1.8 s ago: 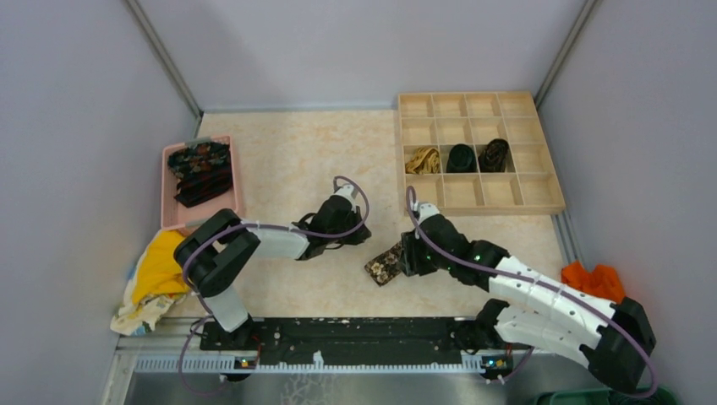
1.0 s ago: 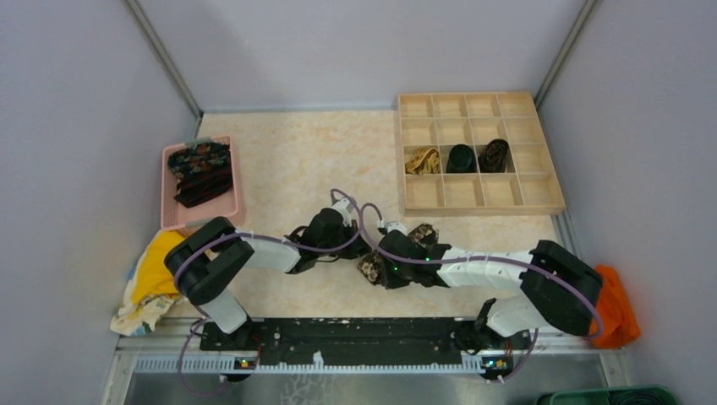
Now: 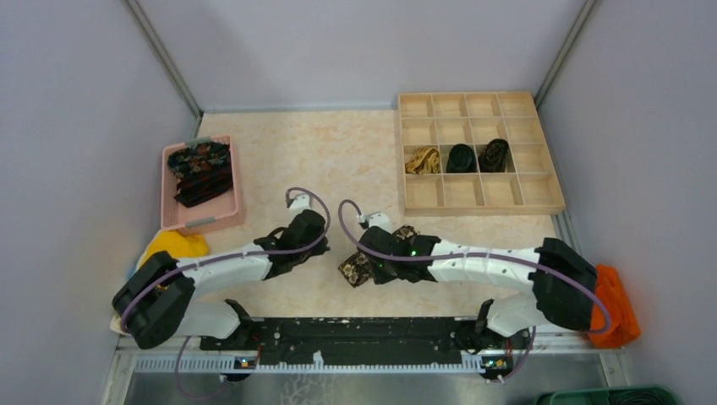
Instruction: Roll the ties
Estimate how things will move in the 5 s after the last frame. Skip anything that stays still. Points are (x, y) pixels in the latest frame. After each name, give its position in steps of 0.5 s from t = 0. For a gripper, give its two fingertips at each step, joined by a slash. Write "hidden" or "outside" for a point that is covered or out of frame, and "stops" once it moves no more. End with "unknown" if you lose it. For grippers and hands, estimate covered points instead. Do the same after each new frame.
dark floral patterned tie: (379, 256) (379, 256) (379, 256) (379, 256) (379, 256) (380, 254) (381, 255) (370, 268) (376, 271) (380, 271) (384, 270)
robot's left gripper: (327, 239)/(327, 239) (307, 236)/(307, 236) (304, 238)/(304, 238) (295, 235)/(295, 235) (272, 235)/(272, 235) (288, 233)/(288, 233) (293, 229)/(293, 229) (295, 213)/(295, 213) (313, 213)/(313, 213) (324, 214)/(324, 214) (330, 217)/(330, 217)
robot's right gripper: (373, 274)/(376, 273) (366, 263)/(367, 262) (376, 260)/(378, 259) (346, 269)/(363, 255) (347, 276)/(364, 258) (356, 269)/(373, 254) (358, 264)/(369, 257) (347, 279)/(357, 276) (362, 274)/(371, 274) (367, 272)/(382, 271) (374, 268)/(396, 265)

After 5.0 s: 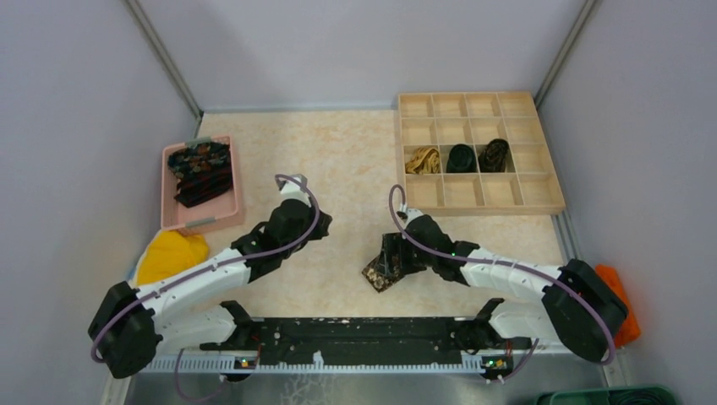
dark floral patterned tie: (384, 270) (390, 267) (392, 266) (391, 266) (391, 266) (394, 264) (394, 262) (393, 259) (387, 253) (382, 248) (382, 249)
robot's left gripper: (330, 217)/(330, 217) (331, 219)/(331, 219) (326, 218)/(326, 218) (315, 219)/(315, 219) (343, 246)/(343, 246) (391, 279)/(391, 279) (412, 286)/(412, 286) (385, 274)/(385, 274) (350, 244)/(350, 244) (368, 223)/(368, 223) (384, 237)/(384, 237)
robot's right gripper: (376, 267)/(398, 264) (393, 256)/(416, 252) (396, 252)/(418, 245) (378, 272)/(400, 256) (398, 250)/(419, 244) (429, 238)/(436, 239) (431, 237)/(438, 237) (428, 233)/(436, 234) (406, 242)/(425, 241) (402, 249)/(420, 251) (399, 248)/(417, 252)

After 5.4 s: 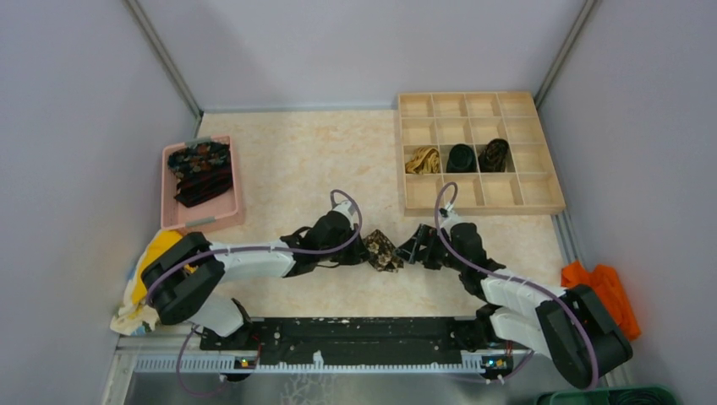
dark floral patterned tie: (382, 251) (382, 251) (382, 251) (383, 251) (380, 252) (378, 252) (375, 253) (373, 253) (371, 254) stops
robot's left gripper: (371, 255)/(371, 255) (367, 261)/(367, 261) (368, 240)/(368, 240) (374, 240)/(374, 240) (366, 254)/(366, 254) (365, 257)/(365, 257) (363, 259)/(363, 259) (361, 258)/(361, 258) (357, 256)/(357, 256) (352, 254)/(352, 254) (360, 245)/(360, 245)
robot's right gripper: (394, 251)/(411, 255) (386, 249)/(401, 253) (386, 248)/(402, 252) (383, 245)/(398, 249) (382, 246)/(397, 249) (375, 245)/(391, 248) (369, 247)/(384, 247) (359, 254)/(376, 250) (360, 253)/(378, 251) (359, 252)/(377, 251) (362, 246)/(376, 249)

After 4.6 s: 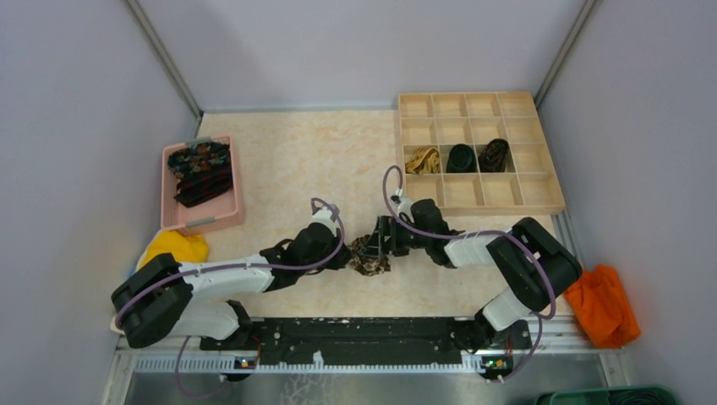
dark floral patterned tie: (369, 255) (367, 256) (367, 257) (365, 258) (362, 258) (359, 260) (356, 263) (356, 264) (358, 264) stops
robot's left gripper: (353, 254)/(353, 254) (360, 245)/(360, 245) (367, 252)/(367, 252) (355, 237)/(355, 237) (322, 264)/(322, 264) (344, 257)/(344, 257) (352, 251)/(352, 251) (327, 263)/(327, 263) (349, 265)/(349, 265) (353, 266)/(353, 266) (333, 257)/(333, 257)
robot's right gripper: (360, 251)/(377, 250) (362, 246)/(376, 249) (364, 245)/(374, 249) (361, 251)/(373, 252) (359, 253)/(371, 252) (357, 256)/(368, 254) (351, 262)/(362, 260) (351, 263)/(363, 261) (352, 265)/(362, 263) (356, 264)/(358, 264) (363, 263)/(367, 262)

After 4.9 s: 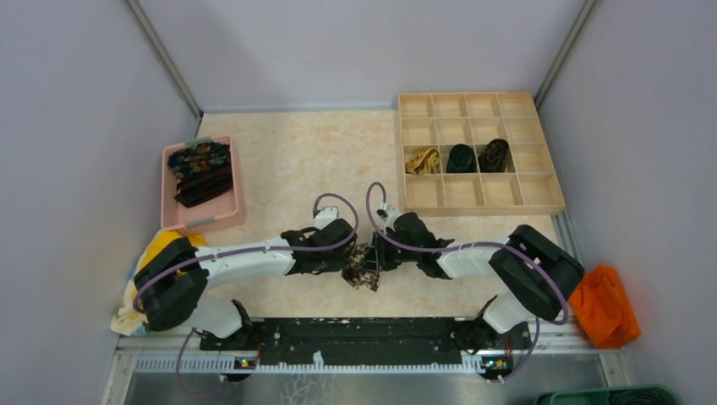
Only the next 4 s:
dark floral patterned tie: (361, 266) (376, 250) (407, 209) (417, 194) (423, 190) (421, 191) (417, 192) stops
robot's left gripper: (339, 262)/(339, 262) (328, 243)/(328, 243) (345, 228)/(345, 228) (349, 220)/(349, 220) (346, 222)/(346, 222) (344, 222)/(344, 222) stops
robot's right gripper: (361, 265)/(364, 264) (375, 249)/(379, 248) (407, 207)/(411, 207) (423, 191)/(428, 191) (429, 193)/(433, 192) (419, 196)/(424, 195) (412, 198)/(428, 193) (404, 198)/(427, 191) (399, 181)/(430, 174)

